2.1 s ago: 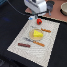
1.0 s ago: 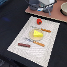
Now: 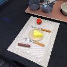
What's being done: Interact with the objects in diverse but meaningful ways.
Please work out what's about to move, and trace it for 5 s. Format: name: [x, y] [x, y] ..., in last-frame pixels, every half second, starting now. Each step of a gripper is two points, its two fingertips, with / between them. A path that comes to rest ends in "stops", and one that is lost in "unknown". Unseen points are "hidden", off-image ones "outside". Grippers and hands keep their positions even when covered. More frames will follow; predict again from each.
white and blue toy fish: [46, 6] [47, 3] [48, 2] [48, 4] [48, 7] [48, 8] [48, 8] [48, 8] hidden hidden hidden
gripper: [48, 3]/[47, 2] [50, 0]/outside outside [51, 2]/[49, 1] [53, 3]/outside outside [54, 1]/outside [51, 9]/[47, 3] [47, 12]/[48, 6] [43, 12]/[50, 8] [40, 13]/[48, 10]

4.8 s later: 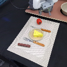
red toy tomato: [39, 21] [39, 21] [39, 21] [39, 21] [39, 21] [39, 21] [40, 22] [40, 22] [40, 22] [41, 23] [43, 20]
gripper: [41, 12]/[49, 9] [39, 14]/[47, 12] [38, 17]/[46, 15] [37, 20]/[45, 18] [37, 21]/[44, 19] [37, 21]/[44, 19] [38, 21]/[43, 19] [38, 21]/[42, 20] [39, 21]/[43, 20] [38, 22]/[43, 21] [41, 19]/[46, 19]

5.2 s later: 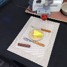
red toy tomato: [44, 18] [44, 5] hidden hidden hidden hidden [36, 0] [35, 0] [36, 4] [36, 5] [34, 5]
gripper: [43, 15]/[48, 15] [43, 2]/[49, 2] outside outside outside outside outside outside outside outside [36, 1]/outside

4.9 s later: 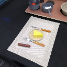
red toy tomato: [34, 5] [34, 5] hidden hidden hidden [36, 5] stops
gripper: outside [36, 5]/[40, 1] [34, 12]/[39, 8] [30, 20]/[36, 15] [25, 28]/[32, 22] [24, 35]/[29, 27] [22, 41]/[24, 32] [21, 48]/[23, 38] [22, 50]/[25, 40] [22, 50]/[25, 40] [22, 50]/[24, 41]

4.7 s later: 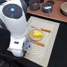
brown toy sausage: [24, 45] [24, 45] [24, 45] [24, 46] [25, 46] [28, 45] [35, 38] [43, 28] [46, 20] [47, 14] [48, 8]
gripper: [22, 50]/[24, 40] [21, 50]/[24, 41] [21, 50]/[24, 41] [22, 48]/[23, 43] [22, 46]/[23, 45] [25, 47]/[26, 45] [32, 39]/[33, 37] [40, 27]/[41, 25] [46, 19]/[46, 18] [47, 12]/[48, 11] [48, 6]/[48, 5]

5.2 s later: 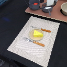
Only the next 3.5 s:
brown toy sausage: [48, 5] [48, 3] [48, 0] [48, 2] [47, 4] [47, 6] stops
gripper: [48, 4]/[48, 3] outside outside [49, 2]/[49, 1] [49, 3]/[49, 0] outside [51, 3]/outside [49, 9]/[51, 3]

